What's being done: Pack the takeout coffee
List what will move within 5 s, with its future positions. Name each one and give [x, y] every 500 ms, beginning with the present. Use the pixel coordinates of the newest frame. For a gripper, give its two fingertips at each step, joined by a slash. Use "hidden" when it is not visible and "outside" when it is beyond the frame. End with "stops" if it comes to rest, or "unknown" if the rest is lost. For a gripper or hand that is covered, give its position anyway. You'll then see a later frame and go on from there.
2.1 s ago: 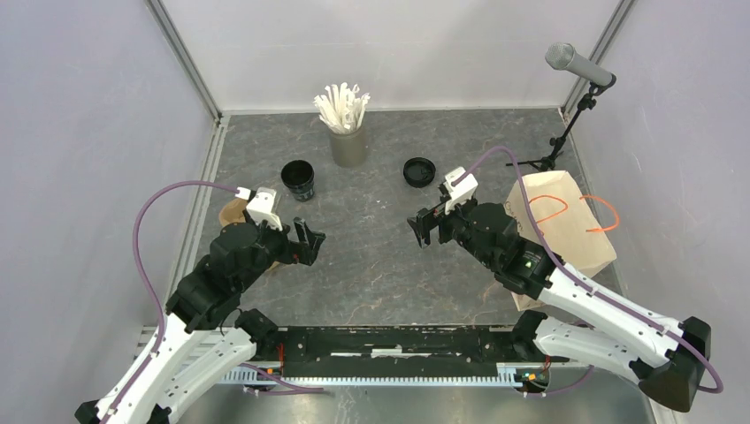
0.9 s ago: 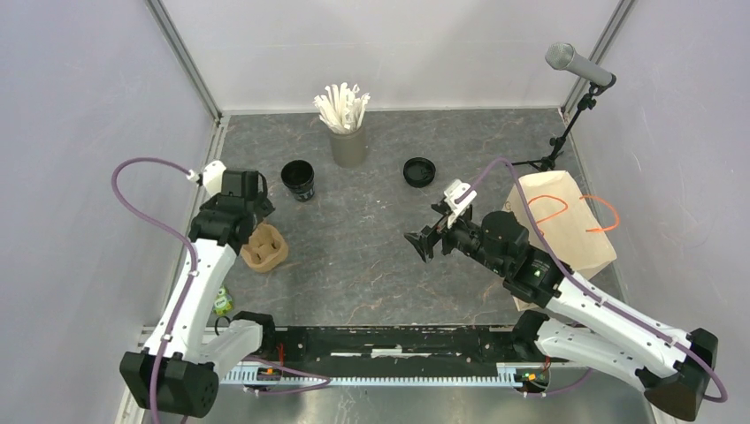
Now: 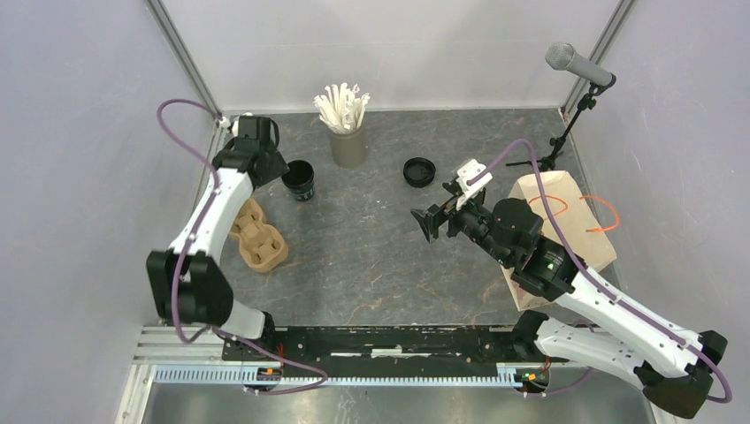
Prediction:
robot's left gripper: [266, 178]/[280, 170] [276, 178]/[281, 175] [279, 175]/[283, 173] [280, 175]/[283, 173] [281, 173]/[281, 173] stops

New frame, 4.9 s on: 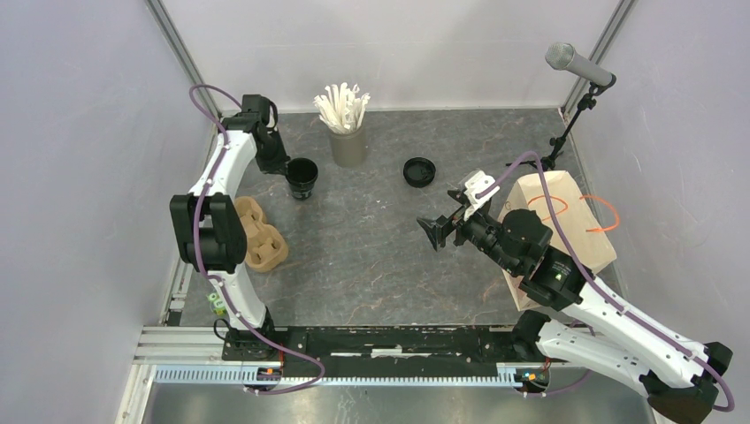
black coffee cup: [301, 178] [298, 176] [299, 176] [297, 170] [294, 160] [300, 157] [348, 198] [394, 239] [407, 248] stops
robot's left gripper: [286, 173]/[286, 173] [282, 171]/[282, 171] [284, 170]/[284, 170] [282, 164]/[282, 164] [278, 154]/[278, 154] [278, 145]/[278, 145] [339, 191]/[339, 191] [383, 243]/[383, 243] [390, 241]/[390, 241] [356, 210]/[386, 213] [308, 234]/[338, 243]
robot's right gripper: [418, 217]/[447, 192] [417, 217]/[446, 192] [416, 218]/[445, 193] [416, 219]/[445, 194] [416, 219]/[445, 194] [415, 219]/[444, 195] [419, 222]/[448, 197] [427, 225]/[456, 200] [424, 226]/[454, 203] [414, 223]/[443, 203] [412, 186]/[423, 178]

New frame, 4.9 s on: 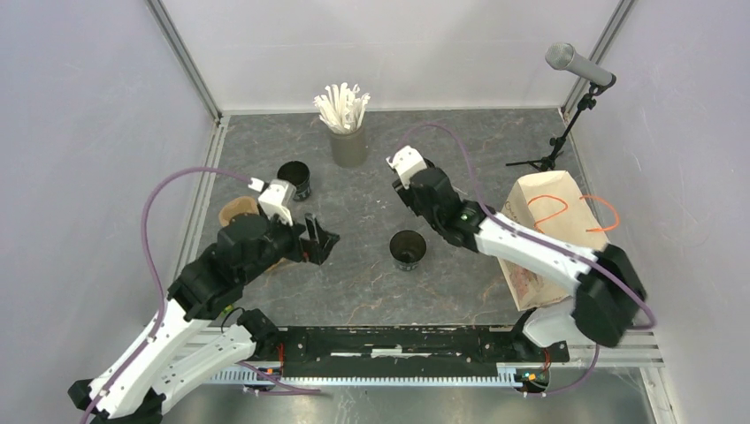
black cup lid: [418, 172] [418, 172] [418, 172] [418, 172] [418, 172] [419, 172] [420, 170] [420, 165] [420, 161] [408, 196] [393, 228]
robot's left gripper: [307, 226]/[338, 234] [307, 238]/[337, 247] [305, 237]/[335, 247] [305, 237]/[335, 247] [305, 237]/[335, 247] [305, 237]/[335, 247] [305, 237]/[335, 247] [305, 237]/[335, 247] [304, 237]/[334, 246] [346, 233]/[359, 250] [379, 232]/[378, 268]
robot's right gripper: [411, 192]/[423, 183] [408, 169]/[416, 164] [420, 166]/[427, 163] [435, 161]/[440, 159] [434, 162]/[440, 160] [435, 165]/[438, 165] [437, 163]/[437, 163] [437, 156]/[437, 156] [437, 149]/[437, 149] [424, 187]/[424, 187] [406, 216]/[406, 216]

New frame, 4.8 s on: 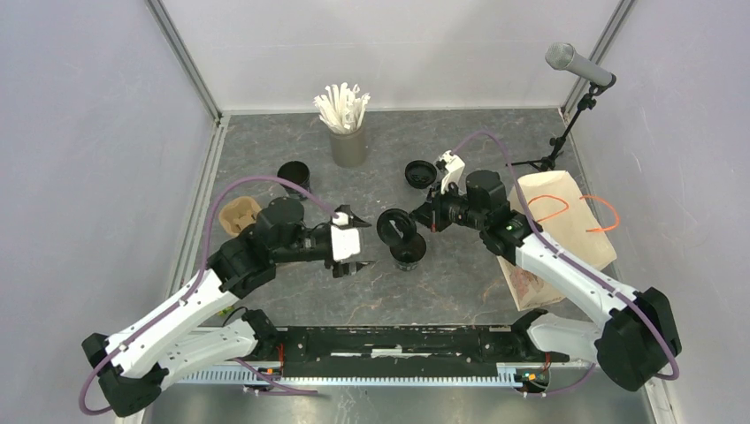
black cup lid: [396, 226] [388, 233] [388, 235] [387, 237] [390, 232] [384, 230] [382, 234] [360, 271] [351, 280] stops
robot's left gripper: [372, 227]/[375, 261] [387, 241]/[381, 272] [388, 237]/[383, 257] [384, 242]/[381, 255] [386, 240]/[386, 244] [379, 233]/[382, 236] [382, 236]/[385, 239] [383, 242]/[387, 245] [350, 253]/[364, 258] [326, 269]/[337, 270] [333, 272]/[341, 273]
robot's right gripper: [410, 214]/[410, 214] [401, 222]/[401, 222] [400, 225]/[400, 225] [400, 225]/[400, 225] [404, 217]/[410, 213] [419, 222]/[442, 193] [400, 268]/[413, 224] [388, 263]/[404, 223] [409, 248]/[433, 213] stops

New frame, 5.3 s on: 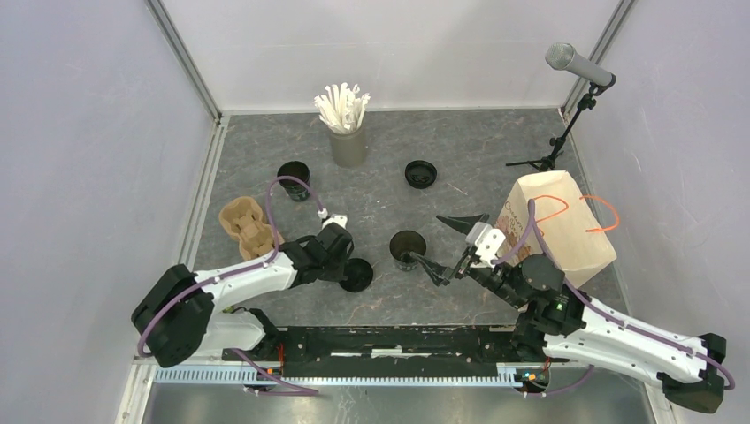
black cup lid: [356, 275] [367, 242] [376, 241] [380, 247] [379, 250] [378, 253] [379, 248] [390, 221] [406, 242] stops
robot's left gripper: [340, 271]/[340, 271] [351, 241]/[351, 241] [372, 234]/[372, 234] [374, 243]/[374, 243] [374, 247]/[374, 247] [375, 249]/[375, 249] [374, 250]/[373, 248] [340, 222]/[363, 222] [305, 236]/[334, 243] [297, 237]/[326, 246] [297, 237]/[326, 246]
robot's right gripper: [410, 251]/[434, 217] [408, 260]/[430, 223] [403, 283]/[423, 244] [389, 274]/[412, 233] [374, 277]/[394, 236] [371, 274]/[390, 238] [372, 269]/[390, 235] [380, 232]/[404, 203] [401, 232]/[423, 209] [396, 243]/[413, 219] [402, 250]/[418, 223]

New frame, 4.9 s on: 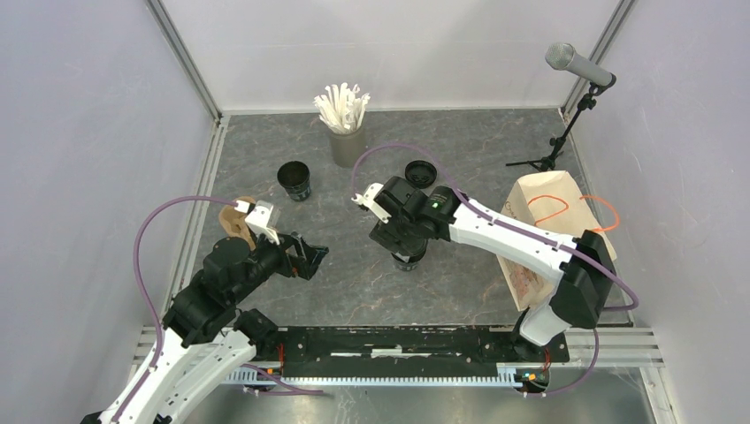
robot's left gripper: [297, 237]/[326, 246] [297, 237]/[326, 246] [297, 237]/[326, 246] [297, 237]/[327, 246] [297, 237]/[327, 246] [298, 238]/[327, 247] [299, 238]/[328, 247] [305, 238]/[334, 248] [357, 243]/[378, 245] [371, 238]/[389, 239] [383, 242]/[399, 243]

